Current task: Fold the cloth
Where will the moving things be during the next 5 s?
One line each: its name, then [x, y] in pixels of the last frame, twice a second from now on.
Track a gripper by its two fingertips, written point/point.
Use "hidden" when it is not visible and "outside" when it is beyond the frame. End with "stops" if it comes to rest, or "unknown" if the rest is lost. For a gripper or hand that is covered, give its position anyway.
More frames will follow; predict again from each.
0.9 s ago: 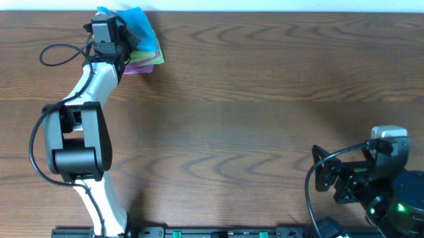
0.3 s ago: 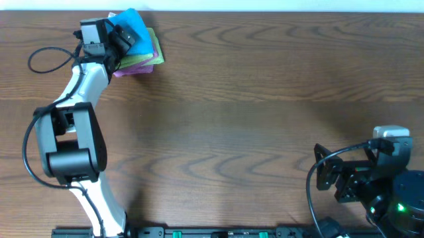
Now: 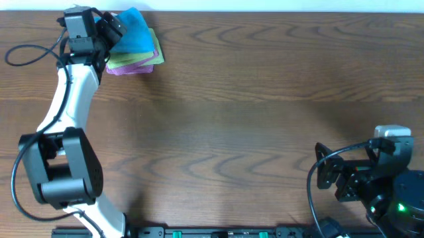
robot's left gripper: [96, 40]/[116, 19] [79, 77]/[102, 51] [93, 93]/[118, 68] [104, 94]/[128, 70] [74, 119]/[114, 107] [106, 155]/[141, 158] [103, 170]/[137, 171] [102, 175]/[136, 175] stops
robot's right gripper: [315, 143]/[361, 141] [322, 166]/[369, 159] [356, 184]/[406, 182] [357, 183]/[407, 182] [358, 183]/[408, 182] [357, 183]/[407, 182] [357, 183]/[407, 182] [357, 183]/[407, 182] [356, 187]/[406, 186] [316, 152]/[355, 157] [298, 158]/[332, 161]

